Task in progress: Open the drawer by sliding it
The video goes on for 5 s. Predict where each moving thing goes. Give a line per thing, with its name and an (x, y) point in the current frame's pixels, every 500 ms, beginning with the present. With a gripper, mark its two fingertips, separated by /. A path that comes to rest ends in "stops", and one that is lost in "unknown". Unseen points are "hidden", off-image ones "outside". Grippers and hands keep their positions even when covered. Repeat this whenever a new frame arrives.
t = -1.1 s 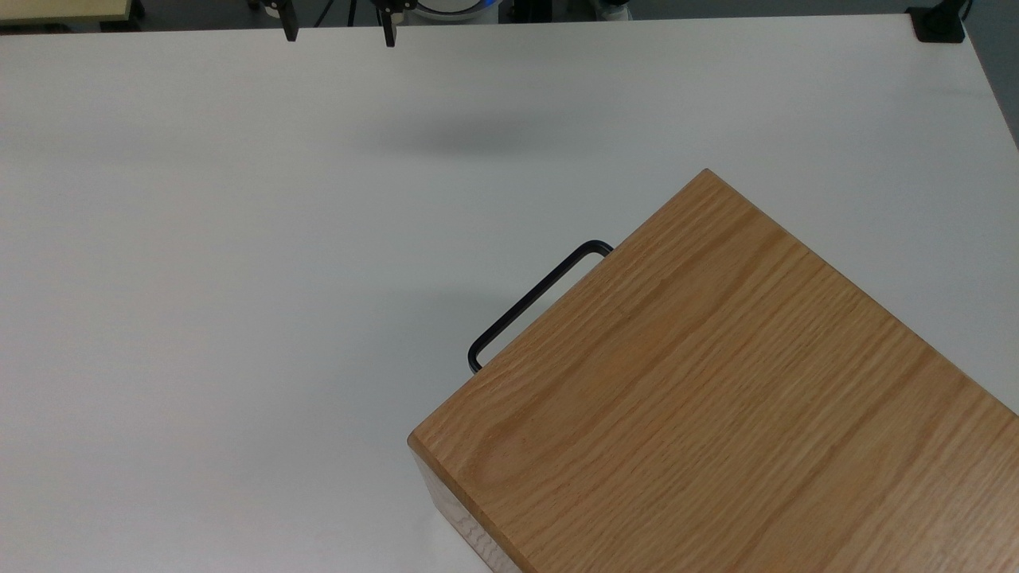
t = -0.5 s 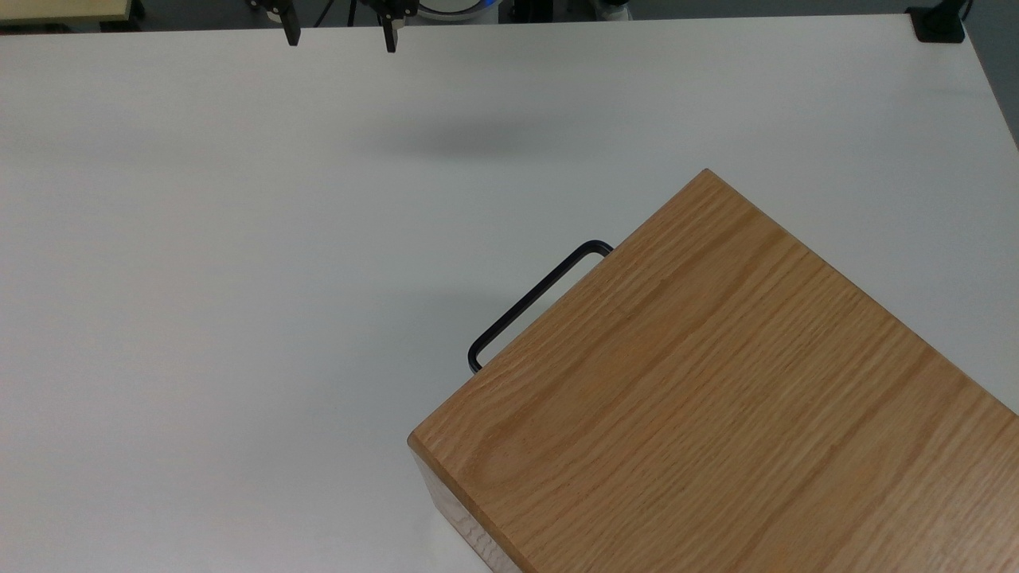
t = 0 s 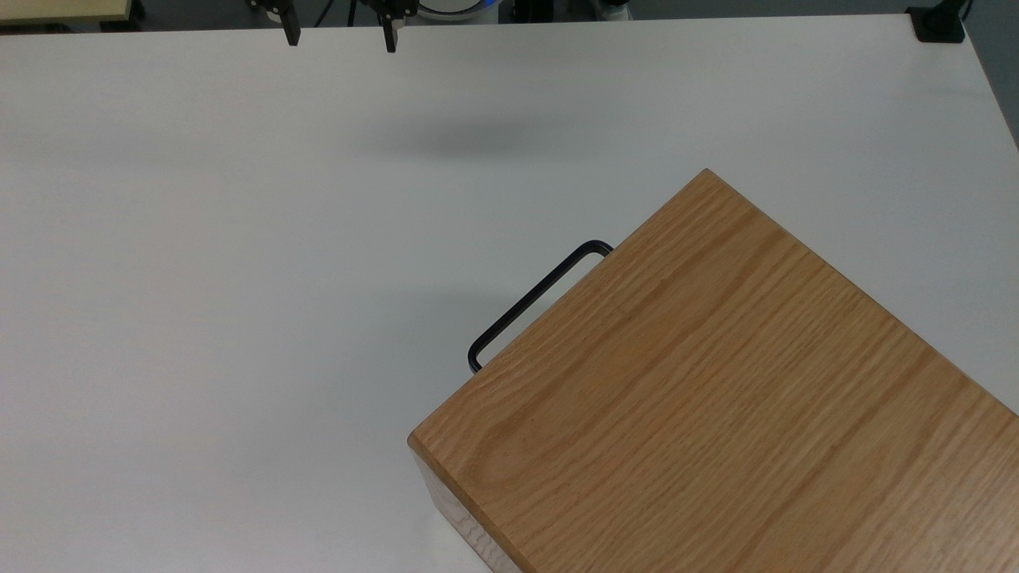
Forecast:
wooden drawer with black handle: (640, 398) (640, 398) (640, 398) (640, 398) (640, 398) (640, 398) (640, 398) (633, 391) (607, 369) (560, 335) (502, 302)
gripper: (300, 42)/(389, 49) (318, 49)/(400, 68) (392, 168)/(416, 182) (446, 264)/(463, 276) (458, 274)/(476, 287) (507, 291)/(528, 303) (518, 312)/(537, 323) (523, 320)/(532, 325) (487, 290)/(495, 295) (435, 261)/(443, 265) (386, 233)/(394, 237)

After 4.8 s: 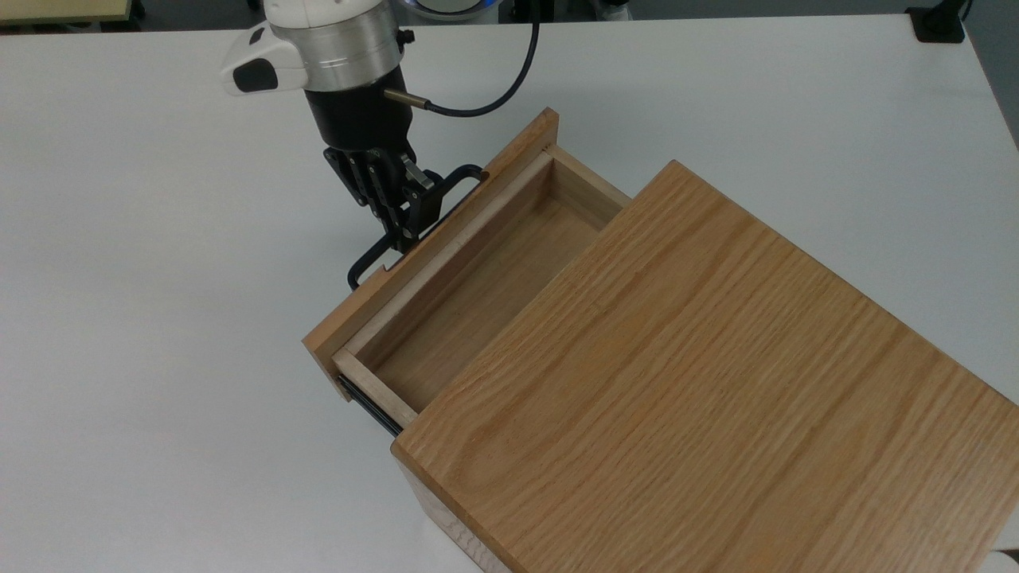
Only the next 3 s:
wooden drawer with black handle: (525, 315) (474, 285) (441, 259) (431, 250) stops
gripper: (402, 245)/(409, 249) (355, 221)/(362, 225) (311, 191)/(319, 195) (256, 138)/(313, 166) (268, 52)/(337, 83) (279, 32)/(362, 58) (271, 38)/(361, 52)

